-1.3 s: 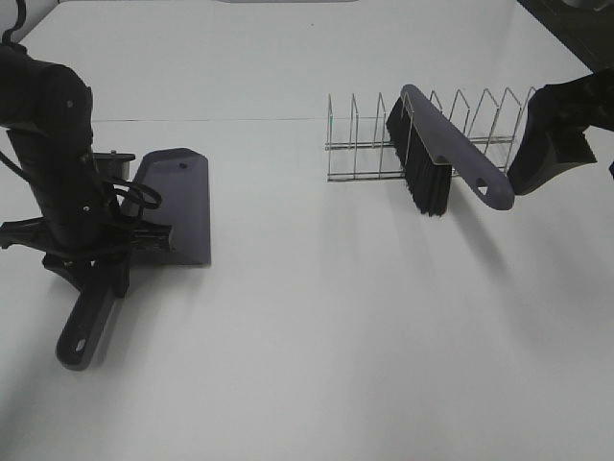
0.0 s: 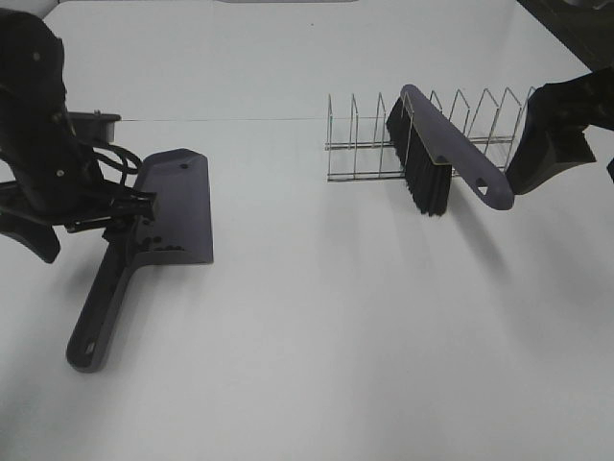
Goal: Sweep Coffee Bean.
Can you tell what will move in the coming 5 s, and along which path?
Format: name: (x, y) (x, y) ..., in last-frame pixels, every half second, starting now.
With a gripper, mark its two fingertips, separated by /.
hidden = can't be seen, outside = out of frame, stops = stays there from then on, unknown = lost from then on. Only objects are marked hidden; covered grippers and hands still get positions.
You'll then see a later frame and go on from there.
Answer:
right gripper: (516, 194)/(612, 181) (524, 186)/(612, 174) (538, 170)/(612, 161) (562, 183)/(612, 175) outside outside outside outside outside outside outside

